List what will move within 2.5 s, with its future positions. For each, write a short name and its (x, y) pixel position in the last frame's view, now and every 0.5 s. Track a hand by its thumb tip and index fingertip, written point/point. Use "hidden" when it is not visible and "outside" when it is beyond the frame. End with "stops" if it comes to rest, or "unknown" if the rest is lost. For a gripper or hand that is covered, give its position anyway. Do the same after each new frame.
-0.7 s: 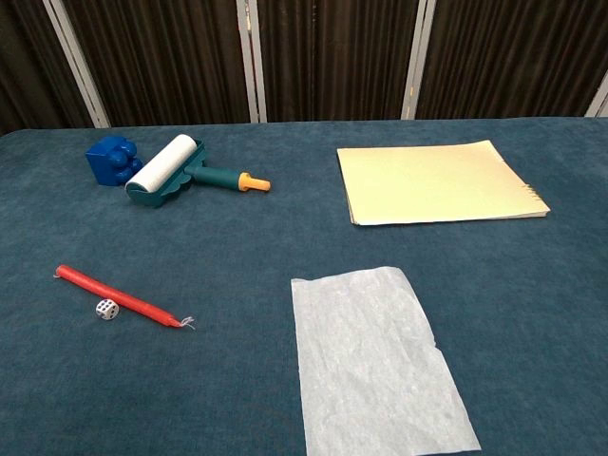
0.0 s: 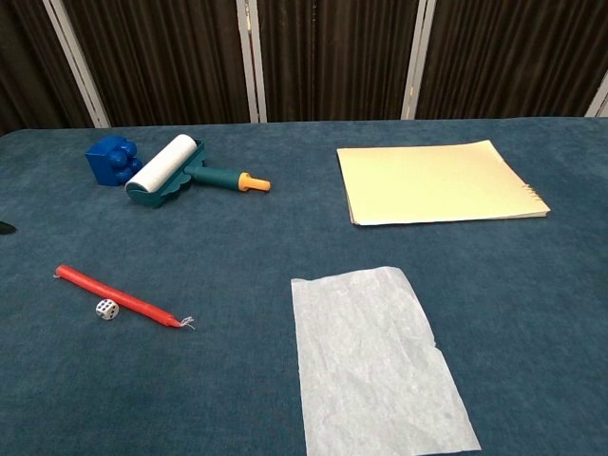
robot hand: (0, 290)/(15, 229) (19, 326)/(75, 277) (43, 345)/(105, 301) (38, 359)/(105, 310) (23, 365)/(95, 315) outside

